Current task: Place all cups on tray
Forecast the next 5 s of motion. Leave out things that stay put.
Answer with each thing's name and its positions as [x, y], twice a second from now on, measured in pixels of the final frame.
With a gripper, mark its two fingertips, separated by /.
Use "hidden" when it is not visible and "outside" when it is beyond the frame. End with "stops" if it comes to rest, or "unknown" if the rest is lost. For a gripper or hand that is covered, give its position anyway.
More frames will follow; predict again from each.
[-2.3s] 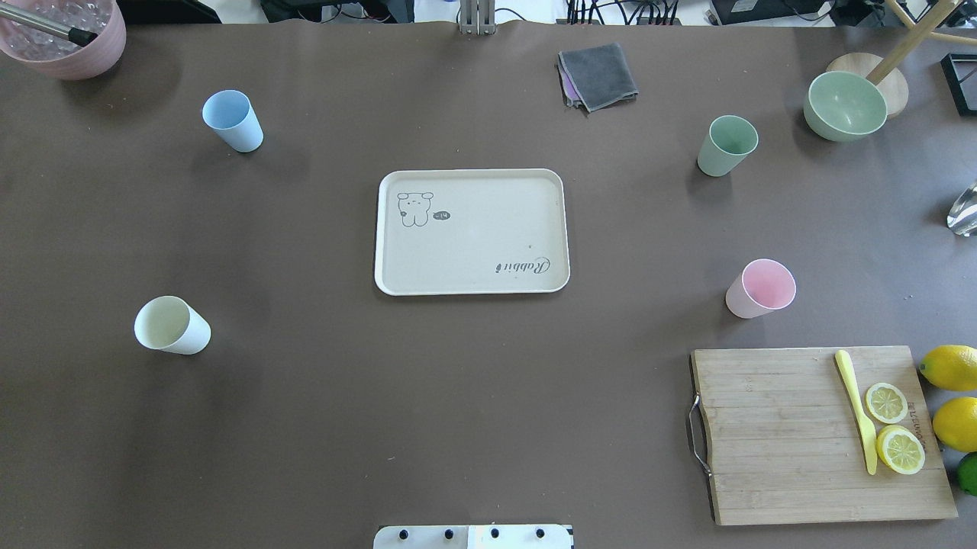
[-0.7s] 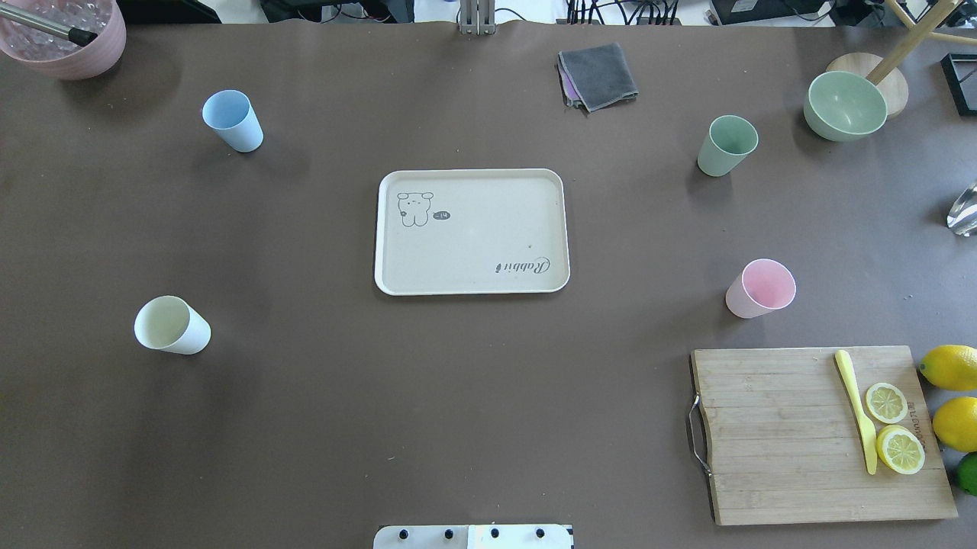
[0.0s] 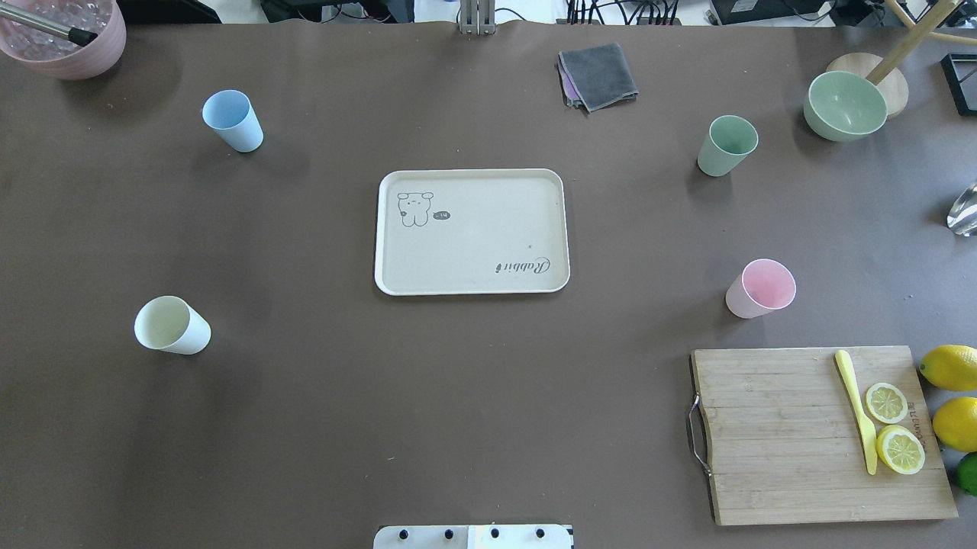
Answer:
pink cup: [760, 288] [760, 288] [760, 288] [760, 288] [760, 288] [761, 288] [758, 289] [682, 262] [610, 249] [559, 251] [552, 253]
robot's left gripper: outside outside outside outside outside outside outside outside [40, 285]/[95, 283] [109, 311]/[157, 313] [133, 326]/[164, 328]
robot's right gripper: outside [917, 240]/[959, 222] [842, 268]/[884, 254] [799, 285]/[842, 274] [779, 287]/[819, 280] [775, 286]/[802, 282] [777, 289]/[779, 289] [715, 259]/[716, 259] [617, 251]/[619, 251] [581, 253]/[583, 253] [573, 254]/[574, 254]

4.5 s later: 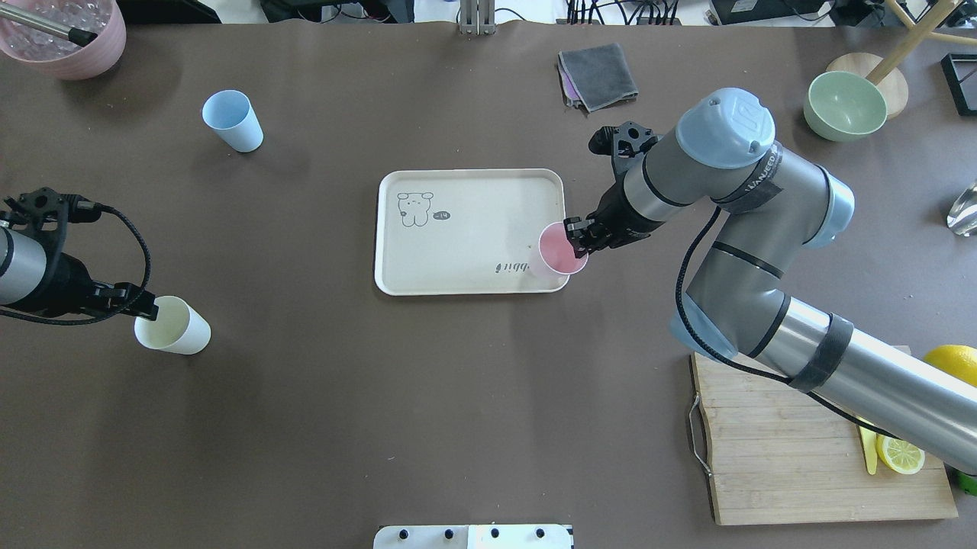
cream cup: [171, 325] [176, 323] [213, 310] [310, 261] [384, 234] [410, 230] [418, 230] stops
green cup: hidden hidden [727, 145] [727, 145] [727, 145] [727, 145] [727, 145] [727, 145] [726, 145] [706, 140] [650, 135]
robot's left gripper: [111, 313]/[158, 315] [135, 327]/[163, 328] [182, 320]/[183, 320] [285, 266]/[286, 266] [363, 235]/[364, 235] [401, 234]/[404, 233] [381, 235]/[431, 224] [380, 234]/[435, 223] [338, 218]/[395, 209] [200, 147]/[260, 152] [173, 127]/[228, 127]
robot's right gripper: [579, 253]/[581, 253] [573, 254]/[574, 254] [565, 251]/[567, 251] [558, 217]/[599, 217] [647, 181]/[700, 178] [727, 161]/[780, 158] [743, 147]/[790, 148] [743, 136]/[783, 138] [738, 148]/[771, 149] [743, 150]/[745, 151] [671, 133]/[673, 134]

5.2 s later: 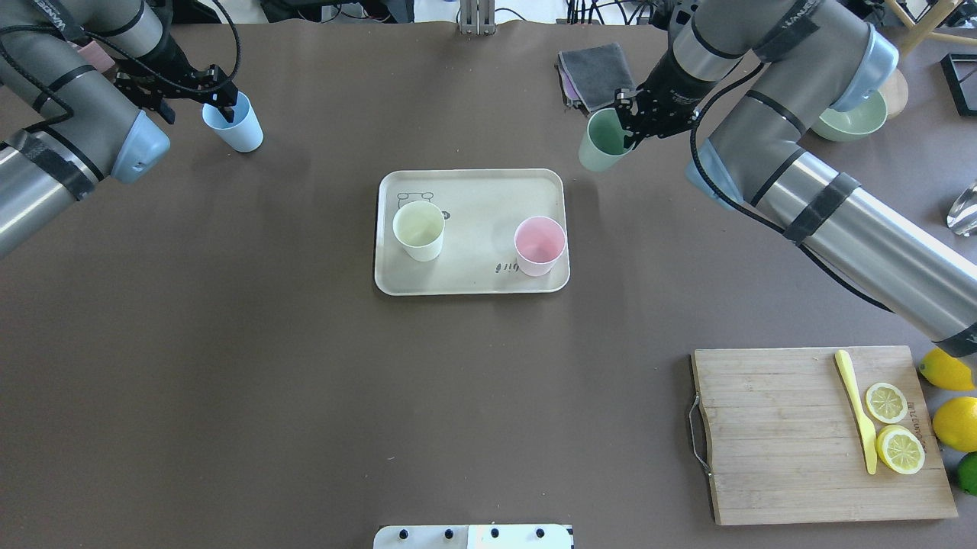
green cup: [606, 139] [546, 180] [527, 193] stops
blue cup: [232, 120] [232, 120] [234, 120] [250, 117] [324, 109] [419, 142] [423, 181] stops
robot's left gripper: [178, 124]/[232, 123] [174, 113]/[225, 111] [185, 113]/[230, 111] [224, 121]/[229, 120] [305, 117]/[306, 117] [408, 154]/[410, 154] [401, 185]/[407, 183] [329, 166]/[379, 158] [128, 128]/[189, 136] outside outside
robot's right gripper: [627, 146]/[629, 147] [566, 190]/[568, 190] [543, 193]/[557, 195] [542, 146]/[595, 155] [598, 122]/[651, 132] [670, 132]/[723, 135] [683, 136]/[736, 138] [692, 131]/[745, 134] [788, 106]/[842, 104] [946, 109]/outside outside

